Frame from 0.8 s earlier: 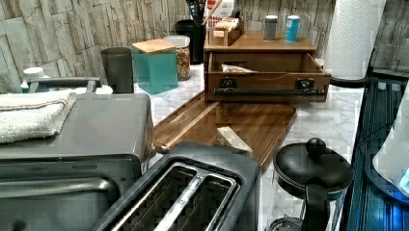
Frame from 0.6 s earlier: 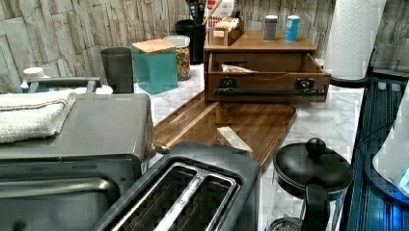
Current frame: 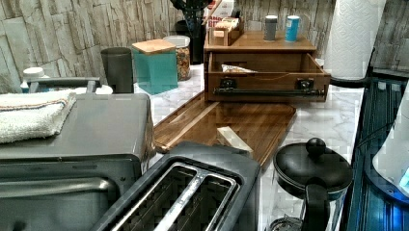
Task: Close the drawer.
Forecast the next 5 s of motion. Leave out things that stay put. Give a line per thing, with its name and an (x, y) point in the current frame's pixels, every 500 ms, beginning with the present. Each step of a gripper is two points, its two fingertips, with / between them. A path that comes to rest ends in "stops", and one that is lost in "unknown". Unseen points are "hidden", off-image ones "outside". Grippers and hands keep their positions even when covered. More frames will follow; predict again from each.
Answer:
wooden drawer with black handle: (264, 76) (264, 76) (264, 76) (264, 76) (264, 76) (264, 76) (263, 74) (261, 67) (258, 60) stops
black robot gripper: (194, 48)/(196, 44) (203, 60)/(205, 56) (218, 80)/(219, 76) (242, 100)/(244, 95) (253, 103)/(255, 99) (259, 102)/(260, 98) (261, 100)/(263, 96) (257, 92)/(258, 88) (253, 81)/(255, 78) (251, 77)/(253, 74) (251, 77)/(252, 73)

